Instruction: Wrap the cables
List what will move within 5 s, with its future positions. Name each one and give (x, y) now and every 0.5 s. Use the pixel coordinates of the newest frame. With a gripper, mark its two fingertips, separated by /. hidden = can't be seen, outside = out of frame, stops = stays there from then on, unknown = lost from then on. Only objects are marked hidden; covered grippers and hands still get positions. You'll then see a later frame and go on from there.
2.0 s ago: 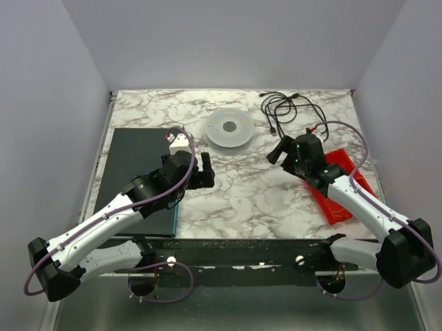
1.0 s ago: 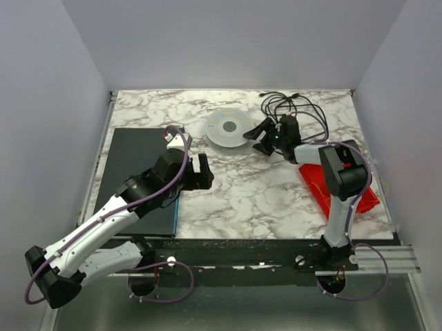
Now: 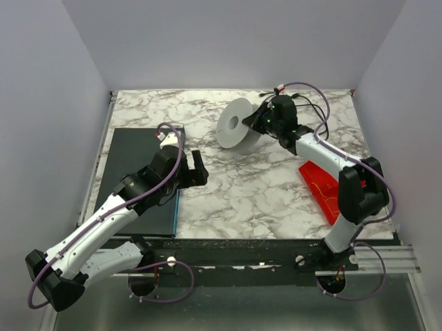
white plastic spool: (239, 126) (222, 149) (206, 152) (204, 148) stops
robot's left gripper: (183, 176)/(207, 173) (170, 173)/(194, 165) (158, 177)/(181, 166) (157, 178)/(180, 168) (158, 178)/(181, 168) (159, 177)/(182, 168) (163, 177)/(185, 170) (164, 178)/(187, 173) (161, 180)/(184, 175) stops
robot's right gripper: (243, 122)/(243, 122) (219, 150)/(220, 150) (198, 154)/(201, 154) (190, 159)/(202, 158) (192, 154)/(206, 153) (226, 150)/(245, 153) (313, 159)/(329, 171) (357, 164)/(366, 178) (368, 163)/(373, 177) (372, 169)/(376, 183) (371, 175)/(372, 179)

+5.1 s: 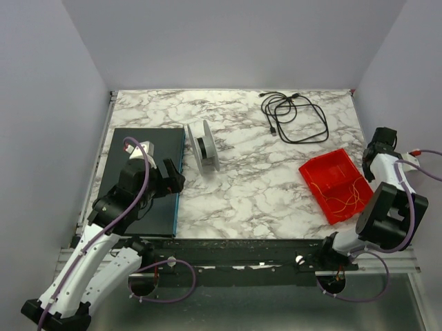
thin yellow wire: (347, 197) (348, 192) (336, 163) (303, 149) (280, 181) (280, 184) (282, 186) (282, 186) (282, 186) (281, 186) (279, 183)
robot's left gripper: (160, 182)/(184, 177) (157, 175)/(181, 169) (156, 169)/(181, 163) (157, 167)/(182, 161) (177, 176)/(200, 175) (190, 187)/(212, 186) (190, 187)/(212, 186) (186, 189)/(209, 188) (182, 191)/(205, 189) (182, 191)/(205, 188) (188, 188)/(210, 186)
robot's right gripper: (372, 176)/(372, 177) (380, 123)/(380, 123) (345, 75)/(345, 75) (295, 78)/(295, 78) (252, 146)/(252, 146) (260, 145)/(277, 149) (260, 183)/(272, 182) (248, 183)/(261, 178) (252, 184)/(261, 180) (256, 184)/(256, 184) (251, 152)/(251, 152)

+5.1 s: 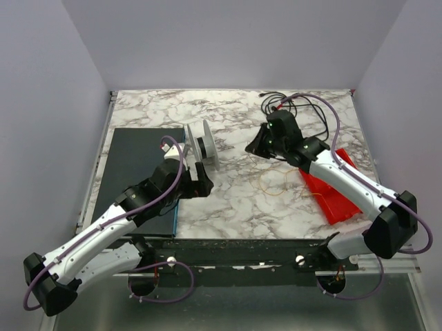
white plastic spool: (204, 148) (204, 148) (204, 148) (204, 148) (204, 152) (201, 162) stops
thin yellow wire: (278, 183) (274, 175) (275, 175) (275, 174) (275, 174) (273, 174) (271, 173) (269, 173) stops
robot's left gripper: (189, 185)/(212, 183) (181, 163)/(203, 158) (191, 152)/(202, 151) (198, 151)/(199, 151) (199, 156)/(199, 156) (195, 168)/(195, 168) (194, 171)/(195, 171) (192, 172)/(196, 172) (191, 171)/(197, 171) (191, 171)/(199, 171) (192, 166)/(204, 165)
robot's right gripper: (248, 148)/(248, 148) (234, 123)/(234, 123) (241, 118)/(241, 118) (245, 119)/(245, 119) (243, 121)/(243, 121) (233, 119)/(233, 119) (217, 114)/(217, 114) (212, 112)/(212, 112) (203, 120)/(203, 120) (201, 126)/(201, 126) (199, 126)/(199, 126)

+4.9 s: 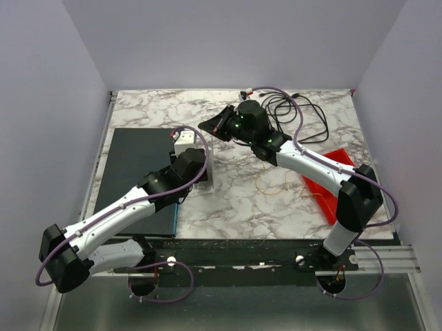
white plastic spool: (200, 165) (200, 165) (200, 164) (200, 164) (201, 165) (201, 158) (193, 151) (194, 153) (195, 154) (194, 155) (186, 136)
thin yellow wire: (268, 174) (268, 174) (268, 174) (268, 175) (268, 176) (264, 178) (254, 177) (252, 177) (249, 171) (235, 143) (232, 170)
robot's left gripper: (191, 167)/(204, 166) (192, 166)/(203, 165) (193, 164)/(201, 163) (195, 162)/(198, 162) (196, 163)/(196, 163) (192, 156)/(192, 156) (181, 149)/(181, 149) (180, 151)/(180, 151) (182, 151)/(182, 151) (179, 156)/(179, 156) (171, 135)/(171, 135)
robot's right gripper: (200, 126)/(200, 126) (200, 128)/(200, 128) (199, 131)/(199, 131) (199, 136)/(199, 136) (197, 132)/(208, 139) (225, 127)/(240, 131) (227, 163)/(239, 157) (224, 169)/(239, 162) (227, 175)/(231, 173) (230, 134)/(230, 134) (209, 185)/(209, 185)

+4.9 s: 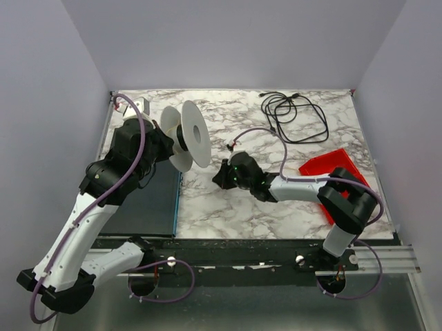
white plastic spool: (186, 136) (187, 137) (201, 147) (207, 158) (210, 159) (214, 152) (205, 129) (200, 118) (198, 119) (215, 143) (217, 155)
thin yellow wire: (231, 167) (234, 182) (236, 176) (244, 179) (246, 177) (241, 173) (218, 170) (215, 161) (214, 158) (226, 153) (231, 156)
robot's left gripper: (171, 140)/(171, 140) (174, 136)/(174, 136) (192, 144)/(192, 144) (197, 153)/(197, 153) (198, 154)/(198, 154) (198, 148)/(198, 148) (190, 129)/(190, 129) (187, 120)/(187, 120) (183, 117)/(183, 117) (205, 136)/(205, 136) (207, 149)/(207, 149)
robot's right gripper: (214, 178)/(214, 178) (201, 179)/(201, 179) (218, 146)/(218, 146) (225, 133)/(228, 131) (238, 129)/(241, 128) (220, 147)/(223, 147) (202, 180)/(203, 179) (204, 180)/(205, 179) (209, 184)/(209, 184) (232, 137)/(232, 137) (245, 125)/(247, 125)

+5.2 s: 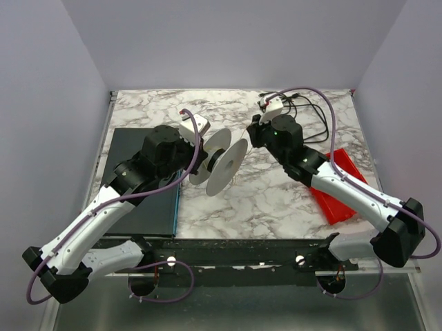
white plastic spool: (218, 161) (217, 160) (211, 142) (204, 124) (196, 134) (199, 146) (201, 151) (206, 154) (212, 160) (209, 168) (208, 170)
thin yellow wire: (234, 158) (235, 155) (221, 155) (209, 156) (205, 156) (209, 162) (211, 164) (214, 168) (218, 170) (219, 161) (222, 154)
robot's left gripper: (208, 154)/(208, 154) (204, 152)/(204, 152) (199, 137)/(199, 137) (189, 121)/(189, 121) (179, 120)/(179, 120) (190, 130)/(190, 130) (192, 135)/(192, 135) (199, 136)/(199, 136) (205, 143)/(205, 143) (206, 151)/(206, 151) (201, 149)/(201, 149)
robot's right gripper: (248, 126)/(250, 125) (236, 136)/(238, 136) (218, 162)/(219, 162) (200, 181)/(200, 181) (201, 190)/(201, 190) (209, 173)/(209, 173) (213, 184)/(213, 184) (221, 175)/(222, 174) (228, 154)/(229, 153) (227, 135)/(228, 134) (236, 129)/(237, 128)

